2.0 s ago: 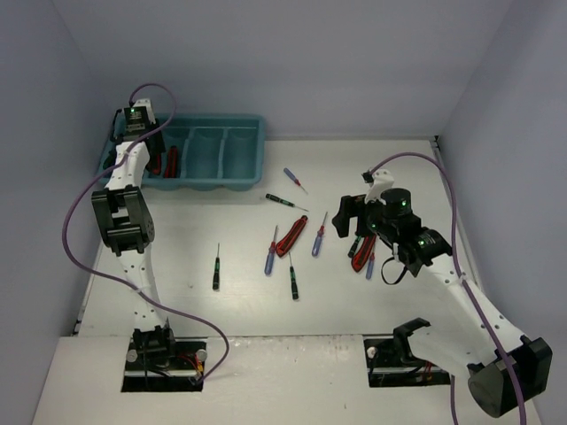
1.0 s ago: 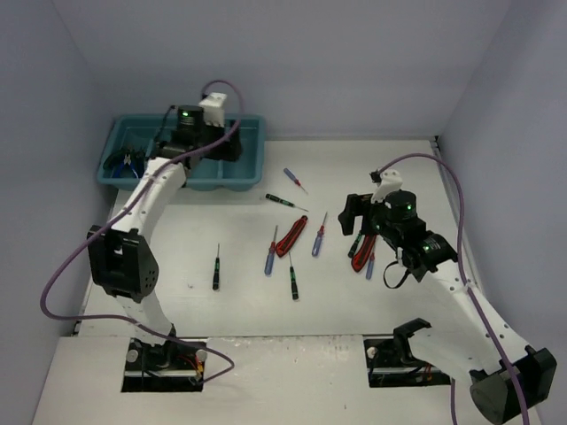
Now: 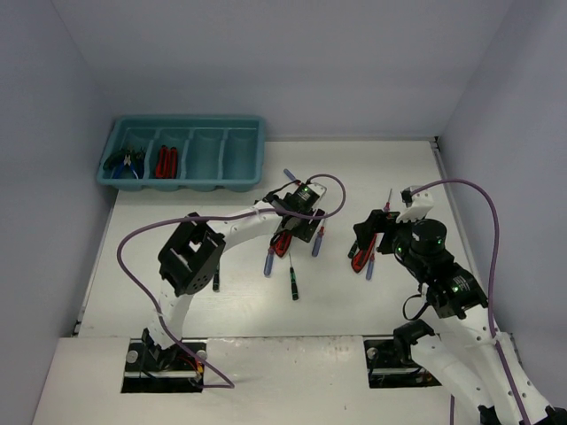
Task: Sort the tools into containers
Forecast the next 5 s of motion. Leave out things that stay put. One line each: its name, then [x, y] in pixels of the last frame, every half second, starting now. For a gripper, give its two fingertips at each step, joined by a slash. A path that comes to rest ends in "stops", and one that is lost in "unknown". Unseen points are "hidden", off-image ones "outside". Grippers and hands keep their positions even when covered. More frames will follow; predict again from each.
red and black utility knife: [288, 236] [287, 236] [287, 235] [285, 231] [257, 205] [207, 159] [175, 149] [169, 152] [174, 156] [176, 157] hidden
robot's left gripper: [287, 225]/[306, 236] [284, 228]/[297, 234] [285, 226]/[298, 231] [279, 224]/[290, 228] [278, 222]/[284, 224] [207, 148]/[213, 148] [168, 147]/[173, 147] [171, 139]/[176, 139] [172, 150]/[184, 148] [170, 142]/[193, 139] [203, 167]/[233, 167]
robot's right gripper: [355, 225]/[385, 224] [355, 225]/[385, 224] [355, 226]/[386, 224] [355, 226]/[386, 224] [354, 226]/[385, 224] [352, 227]/[382, 225] [349, 228]/[379, 227] [347, 230]/[377, 229] [348, 228]/[379, 228] [363, 227]/[392, 236] [362, 244]/[382, 253]

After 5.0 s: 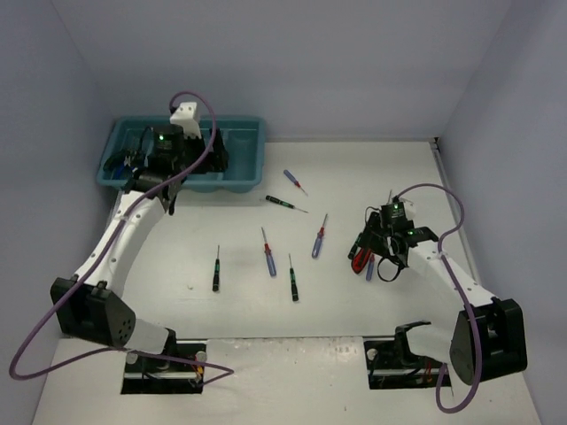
red and black utility knife: [364, 251] [364, 251] [363, 249] [364, 245] [365, 247] [319, 196] [302, 194] [271, 184] [223, 164] [179, 144] [168, 144]
blue and red screwdriver: [371, 263] [371, 263] [374, 265] [383, 269] [393, 274] [388, 273] stops
robot's left gripper: [197, 155]/[228, 154] [208, 196]/[238, 198] [207, 201]/[238, 203] [206, 204]/[236, 206] [206, 205]/[236, 207] [246, 205]/[273, 207] [284, 199]/[310, 200] [293, 195]/[302, 194] [218, 155]/[228, 154] [161, 135]/[170, 134] [158, 147]/[177, 145]
robot's right gripper: [363, 244]/[385, 253] [359, 254]/[372, 261] [354, 253]/[364, 259] [353, 254]/[367, 263] [357, 257]/[362, 261] [322, 222]/[328, 222] [299, 222]/[304, 220] [294, 220]/[301, 217] [291, 218]/[317, 208] [302, 223]/[329, 216] [303, 231]/[329, 225]

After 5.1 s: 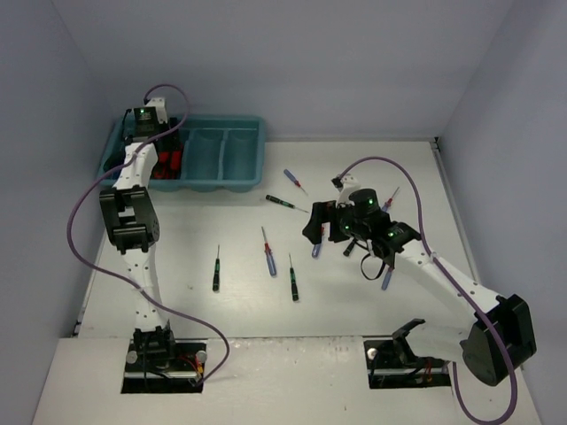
black and green screwdriver: [216, 271] [216, 271] [215, 271] [211, 253] [204, 185] [201, 153] [205, 165] stops
black and green screwdriver: [293, 280] [293, 280] [293, 280] [293, 280] [293, 280] [293, 280] [293, 280] [293, 280] [295, 280] [296, 279] [271, 231]
robot's left gripper: [156, 146]/[176, 144] [185, 184]/[209, 182] [201, 267]/[219, 265] [210, 272]/[216, 271] [199, 182]/[205, 181] [202, 152]/[206, 152] [199, 159]/[213, 158] [262, 230]/[279, 232] [281, 278]/[296, 280] [294, 285]/[300, 286] [283, 232]/[289, 232]
robot's right gripper: [304, 231]/[331, 225] [313, 225]/[340, 218] [318, 226]/[347, 219] [321, 226]/[349, 220] [322, 226]/[350, 220] [321, 228]/[350, 223] [322, 229]/[351, 225] [337, 224]/[369, 221] [344, 224]/[376, 224] [345, 227]/[378, 227] [346, 228]/[379, 228]

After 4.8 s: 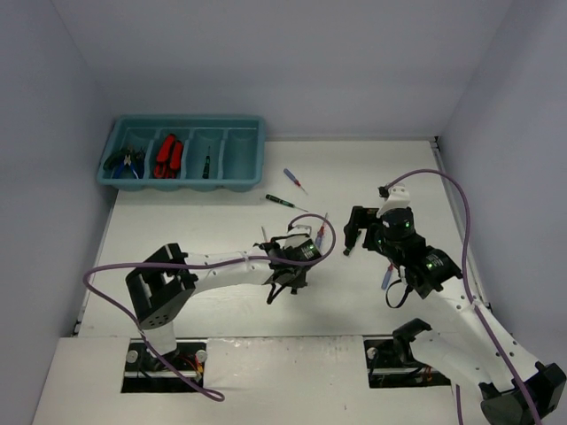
black and green screwdriver: [296, 275] [243, 180] [210, 159] hidden hidden [204, 166] stops
black and green screwdriver: [353, 241] [353, 241] [353, 241] [353, 241] [353, 241] [353, 241] [353, 240] [346, 205] [319, 189] [310, 182] [292, 176]
robot's left gripper: [293, 279]/[298, 280] [243, 179]/[248, 180] [203, 151]/[208, 152] [202, 159]/[219, 160] [233, 196]/[251, 198] [222, 215]/[241, 217] [222, 222]/[241, 223] [251, 221]/[270, 223] [302, 204]/[317, 206] [306, 206]/[319, 208] [305, 208]/[310, 208]
robot's right gripper: [346, 228]/[379, 228] [346, 228]/[379, 228] [341, 231]/[373, 232] [339, 232]/[371, 234] [342, 242]/[363, 247] [349, 239]/[364, 246] [352, 235]/[359, 238] [350, 208]/[353, 210] [314, 193]/[317, 194] [308, 186]/[311, 186] [301, 183]/[313, 185]

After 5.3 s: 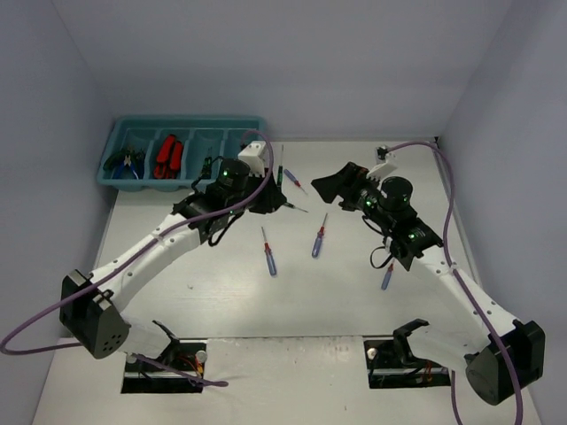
black and green screwdriver: [280, 173] [220, 150] [215, 156] [212, 159] hidden [212, 159] stops
black and green screwdriver: [283, 202] [283, 202] [283, 202] [283, 202] [283, 202] [284, 201] [284, 201] [284, 205] [283, 213] [283, 217] [281, 218]
robot's left gripper: [278, 197]/[284, 197] [210, 156]/[216, 157] [193, 158]/[209, 160] [222, 150]/[236, 162] [272, 195]/[278, 210] [276, 194]/[282, 208] [278, 196]/[284, 210] [283, 204]/[287, 214] [284, 215]/[289, 220] [277, 216]/[287, 223] [269, 223]/[274, 228]
robot's right gripper: [313, 181]/[333, 185] [327, 198]/[351, 201] [325, 206]/[350, 208] [328, 206]/[354, 208] [334, 216]/[360, 217] [335, 228]/[360, 228] [337, 233]/[362, 233] stops

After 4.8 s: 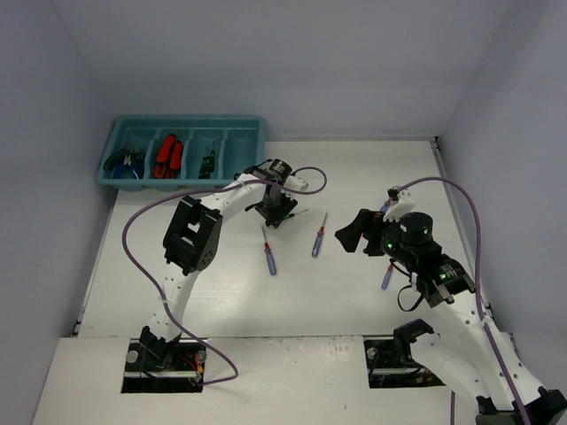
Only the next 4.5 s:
black and green screwdriver: [283, 218] [278, 218] hidden [212, 163] [214, 166] [214, 166] [214, 166] [214, 166] hidden [214, 166]
blue and red screwdriver: [268, 255] [268, 255] [268, 255] [268, 255] [268, 255] [269, 255] [269, 246] [259, 187] [240, 153] [241, 165]
robot's left gripper: [268, 221]/[277, 228] [267, 223]/[271, 226] [224, 164]/[229, 165] [201, 170]/[215, 170] [223, 183]/[242, 183] [259, 257]/[277, 256] [267, 259]/[272, 258] [243, 160]/[249, 159] [239, 163]/[249, 164] [275, 169]/[290, 172]
robot's right gripper: [337, 232]/[363, 233] [337, 232]/[363, 233] [338, 231]/[365, 231] [337, 230]/[365, 231] [338, 227]/[367, 227] [338, 228]/[368, 227] [339, 227]/[369, 226] [340, 226]/[370, 226] [340, 227]/[370, 227] [348, 224]/[378, 225]

